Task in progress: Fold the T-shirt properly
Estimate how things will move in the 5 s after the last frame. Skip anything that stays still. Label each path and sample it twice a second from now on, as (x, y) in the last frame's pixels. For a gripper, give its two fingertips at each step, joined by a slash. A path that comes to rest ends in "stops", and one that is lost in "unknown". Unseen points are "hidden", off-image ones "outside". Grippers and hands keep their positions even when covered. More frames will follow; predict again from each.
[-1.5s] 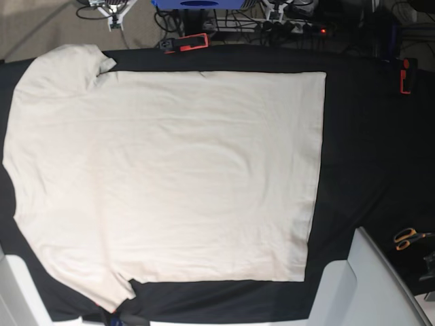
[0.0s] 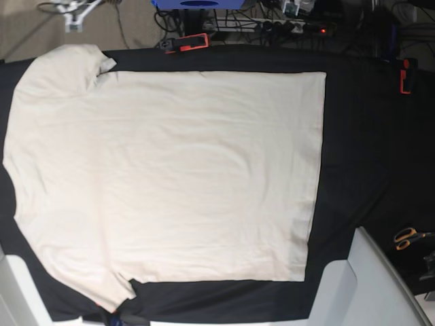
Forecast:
robot's left gripper: outside (335, 62)/(335, 62) (353, 79)/(353, 79) (366, 81)/(366, 81) (368, 81)/(368, 81) (368, 81)/(368, 81) (368, 81)/(368, 81) (364, 83)/(352, 84) (354, 73)/(345, 77) (343, 72)/(334, 76) (330, 78)/(322, 83)
robot's right gripper: outside (35, 78)/(35, 78) (20, 85)/outside (20, 90)/(6, 77) (30, 100)/(19, 87) (36, 85)/(28, 77) (51, 77)/(41, 70) (52, 68)/(51, 67) stops

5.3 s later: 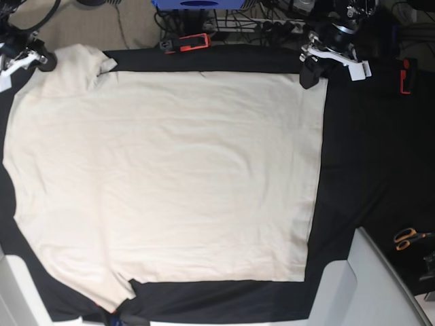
cream T-shirt: (160, 174) (160, 174) (160, 174) (160, 175) (160, 179) (161, 196) (161, 202) (161, 207) (160, 209) stops
robot's left gripper: (314, 81)/(306, 84) (315, 80)/(306, 84) (311, 80)/(311, 81) (314, 88)/(313, 88) (312, 105)/(311, 105) (320, 127)/(319, 127) (318, 149)/(318, 150) (320, 162)/(319, 162) (309, 172)/(308, 172) (310, 185)/(309, 186) (309, 193)/(308, 193)
robot's right gripper: (52, 67)/(52, 67) (52, 67)/(52, 67) (52, 67)/(52, 67) (45, 80)/(45, 79) (39, 118)/(39, 118) (38, 152)/(38, 152) (46, 179)/(45, 179) (47, 191)/(47, 191) (47, 199)/(46, 199) (45, 208)/(45, 208) (54, 210)/(53, 210)

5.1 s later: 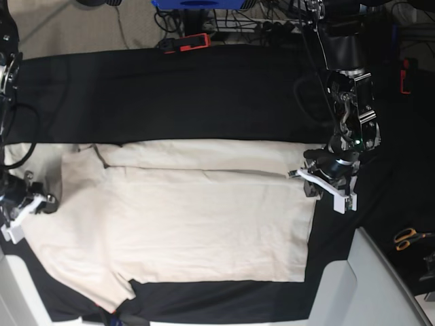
robot's left gripper: (309, 194)/(308, 194) (303, 206)/(302, 206) (372, 200)/(354, 205) (360, 130)/(343, 132) (343, 125)/(340, 126) (344, 124)/(336, 126) (329, 130)/(315, 138) (332, 132)/(321, 141) (325, 145)/(315, 156) (322, 148)/(316, 160) (307, 155)/(302, 162)
robot's right gripper: (55, 213)/(54, 212) (58, 232)/(42, 227) (7, 204)/outside (17, 152)/(14, 135) (19, 169)/(17, 152) (18, 164)/(18, 164) (25, 164)/(25, 163) stops

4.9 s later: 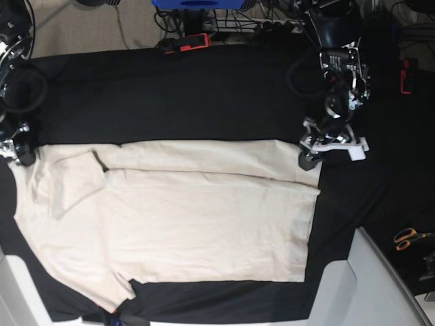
cream T-shirt: (160, 213) (162, 212) (167, 199) (167, 173) (169, 160) (170, 152) (170, 149) (170, 145) (170, 143) stops
robot's left gripper: (313, 155)/(306, 166) (304, 154)/(303, 155) (319, 136)/(318, 136) (322, 108)/(321, 108) (329, 95)/(328, 95) (329, 87)/(328, 88) (329, 80)/(328, 80) (328, 78)/(328, 79) (329, 77)/(328, 77) (354, 60)/(351, 62) (403, 75)/(400, 77)
robot's right gripper: (27, 166)/(27, 165) (27, 162)/(27, 161) (17, 153)/(17, 153) (13, 124)/(13, 124) (13, 107)/(13, 106) (16, 104)/(16, 104) (17, 100)/(17, 100) (18, 91)/(18, 91) (17, 89)/(15, 84) (8, 79)/outside outside

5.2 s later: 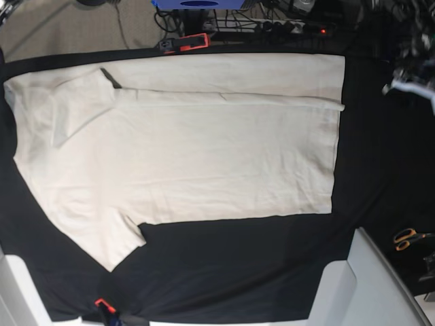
robot's left gripper: (408, 104)/(404, 105) (377, 171)/(373, 171) (374, 162)/(370, 163) (373, 162)/(368, 163) (366, 158)/(361, 158) (365, 149)/(361, 149) (363, 144)/(359, 144) stops
robot's right gripper: outside (16, 204)/(2, 190) (29, 183)/(13, 170) (26, 174)/(22, 171) (33, 172)/(32, 172) (32, 172)/(30, 172) (27, 168)/(26, 168) (36, 152)/(35, 152) (40, 177)/(23, 177) (52, 194)/(36, 192) (62, 190)/(41, 185)

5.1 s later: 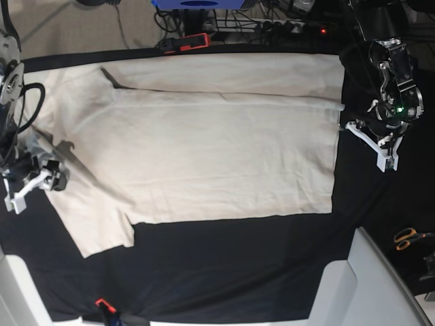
cream T-shirt: (173, 141) (173, 141) (173, 141) (173, 141) (173, 141) (173, 141) (172, 140) (170, 134) stops
robot's left gripper: (364, 142)/(360, 143) (361, 144)/(357, 145) (356, 172)/(352, 173) (357, 176)/(337, 189) (343, 173)/(322, 185) (326, 172)/(314, 179) (317, 160)/(316, 160) (323, 139)/(322, 139) (350, 144)/(326, 152) (351, 159)/(330, 170) (345, 165)/(325, 178)
robot's right gripper: (61, 190)/(40, 185) (52, 185)/(51, 185) (50, 185)/(50, 185) (49, 187)/(48, 186) (49, 189)/(48, 189) (49, 189)/(49, 188) (49, 185)/(49, 185) (51, 185)/(50, 185) (51, 185)/(50, 185) (55, 184)/(54, 184) (55, 184)/(54, 183)

